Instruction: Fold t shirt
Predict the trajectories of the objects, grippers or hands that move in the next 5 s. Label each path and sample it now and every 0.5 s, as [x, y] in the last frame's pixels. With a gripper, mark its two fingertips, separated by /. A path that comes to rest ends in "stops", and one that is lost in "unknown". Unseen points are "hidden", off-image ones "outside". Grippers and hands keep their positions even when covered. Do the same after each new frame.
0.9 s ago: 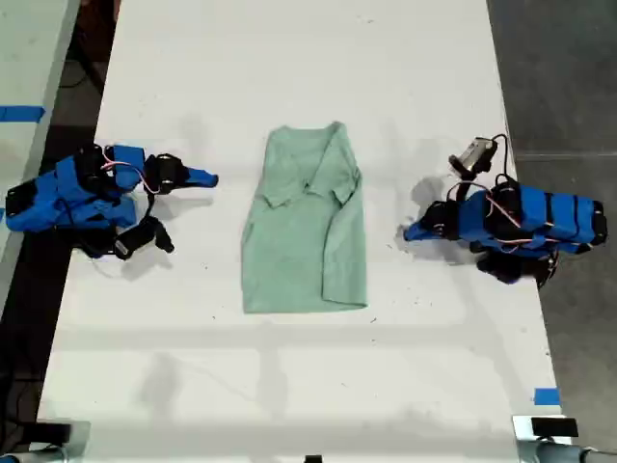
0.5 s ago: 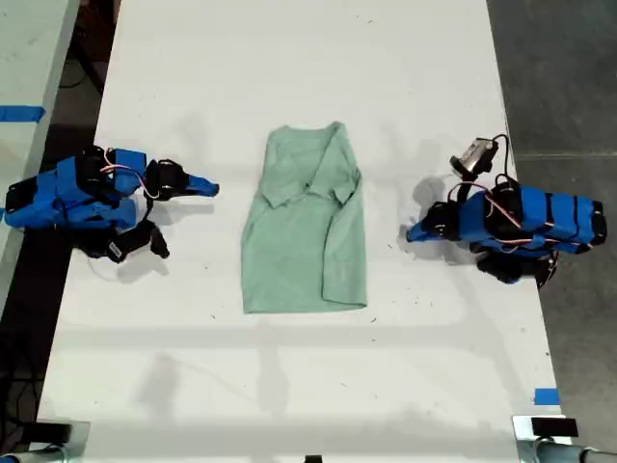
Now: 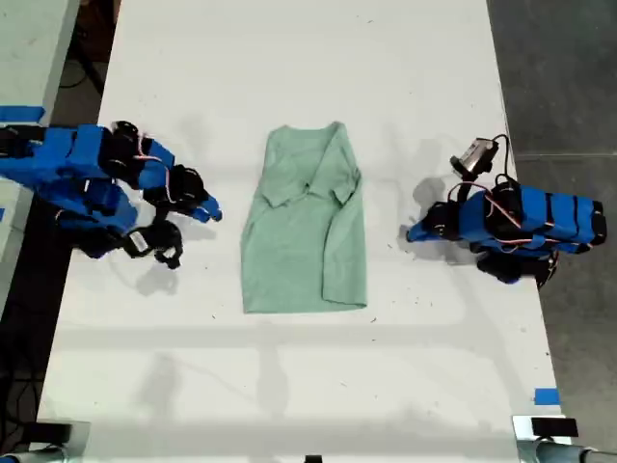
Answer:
green t-shirt: [306, 224] [306, 224] [304, 224] [286, 231] [283, 232] [288, 231] [292, 230] [290, 229] stops
robot's left gripper: [214, 219]/[217, 218] [240, 254]/[264, 252] [243, 260]/[263, 257] [233, 256]/[234, 256] [259, 238]/[259, 238] [296, 250]/[305, 252] [287, 246]/[305, 247] [302, 240]/[318, 242] [262, 250]/[277, 254] [256, 237]/[273, 241] [212, 194]/[212, 194]

